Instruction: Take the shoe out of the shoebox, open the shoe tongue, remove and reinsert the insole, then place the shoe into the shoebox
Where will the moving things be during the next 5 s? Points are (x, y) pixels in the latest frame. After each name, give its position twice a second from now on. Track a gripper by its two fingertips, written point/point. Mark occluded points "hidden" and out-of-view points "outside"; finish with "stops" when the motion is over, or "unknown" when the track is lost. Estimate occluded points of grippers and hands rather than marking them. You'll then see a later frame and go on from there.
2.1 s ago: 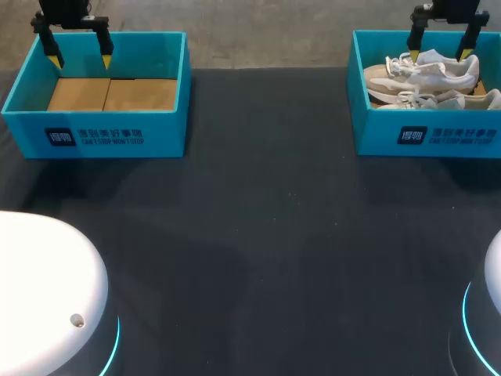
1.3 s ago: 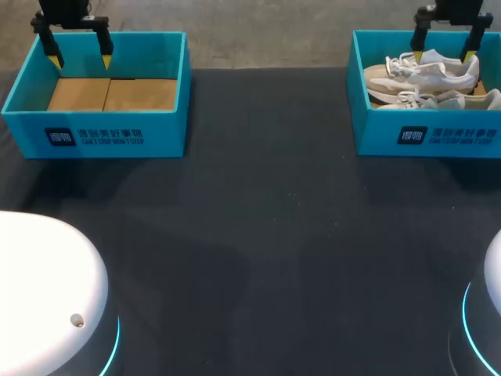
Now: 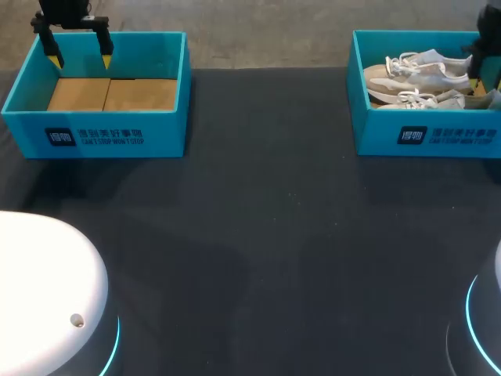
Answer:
white sneaker: (437, 112) (437, 112) (437, 112) (437, 112) (437, 112) (437, 112) (435, 107) (434, 94) (434, 81) (431, 63) (438, 64)
robot's right gripper: (474, 88)/(494, 88) (482, 93)/outside (486, 97)/outside (487, 103)/outside (483, 113)/outside (482, 119)/(499, 120) (485, 120)/(493, 121) (488, 106)/(496, 107) (498, 79)/outside outside outside

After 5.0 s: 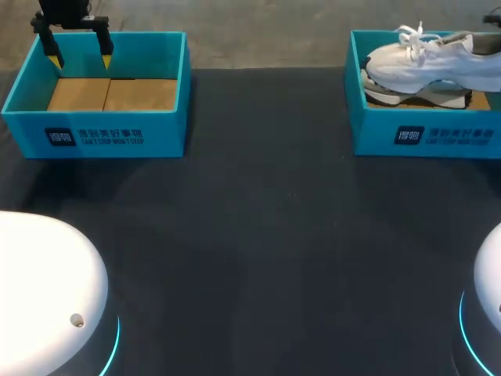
white sneaker: (438, 64) (447, 66) (455, 67) (451, 70) (444, 73) (427, 87) (395, 116) (372, 144) (349, 159) (338, 167) (319, 185)
robot's right gripper: outside outside outside outside outside outside (476, 116)/(486, 117) (457, 147)/(467, 148) (417, 166)/(426, 167) (420, 168)/(429, 170) (400, 182)/(409, 183)

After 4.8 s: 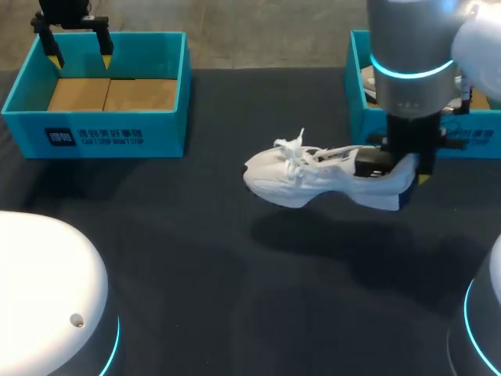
white sneaker: (330, 177) (302, 197) (293, 209) (283, 221) (276, 232) (273, 238) stops
robot's right gripper: (410, 178)/(419, 179) (382, 194)/(391, 195) (363, 207)/(371, 208) (353, 218)/(361, 219) (347, 229)/(355, 229) (342, 239)/(349, 239) (341, 241)/(349, 242) (328, 232)/(365, 236) (324, 211)/(370, 215) (332, 204)/(379, 202) (334, 209)/(374, 194)

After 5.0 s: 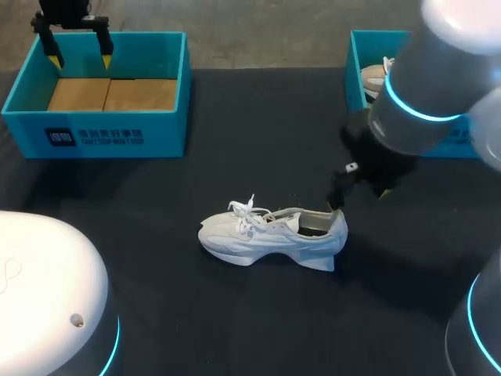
robot's right gripper: (334, 209)/(374, 194) (343, 211)/(380, 199) (361, 208)/(386, 187) (377, 222)/(392, 194) (384, 236)/(399, 204) (387, 237)/(398, 201) (383, 239)/(389, 204) (373, 241)/(377, 207) (366, 247)/(371, 214) (357, 254)/(363, 221) (348, 253)/(354, 220)

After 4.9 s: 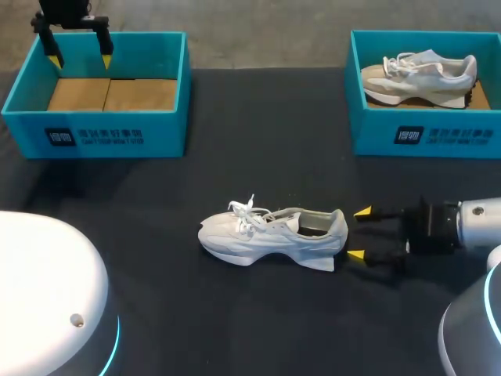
robot's left gripper: (64, 65)/(105, 64) (64, 65)/(105, 64) (64, 65)/(105, 64) (64, 65)/(105, 64) (64, 65)/(105, 64) (64, 65)/(105, 64) (64, 65)/(105, 64) (84, 67)/(125, 66) (126, 84)/(167, 83) (159, 103)/(200, 104) (176, 116)/(218, 120)
robot's right gripper: (350, 253)/(356, 220) (341, 257)/(347, 224) (327, 259)/(334, 226) (319, 258)/(327, 226) (313, 259)/(321, 227) (309, 258)/(315, 229) stops

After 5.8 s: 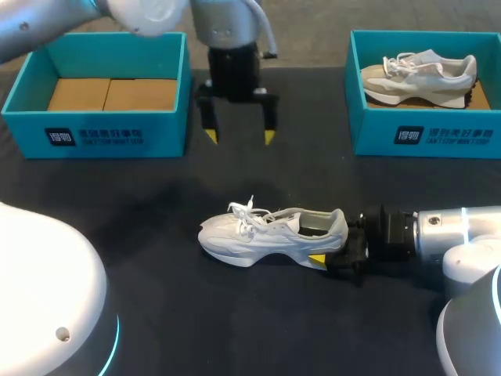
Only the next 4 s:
robot's left gripper: (218, 137)/(262, 137) (248, 166)/(292, 172) (261, 182)/(304, 193) (260, 200)/(302, 212) (263, 209)/(303, 222) (261, 211)/(300, 225) (255, 211)/(295, 225) (250, 211)/(286, 222) (255, 214)/(273, 218)

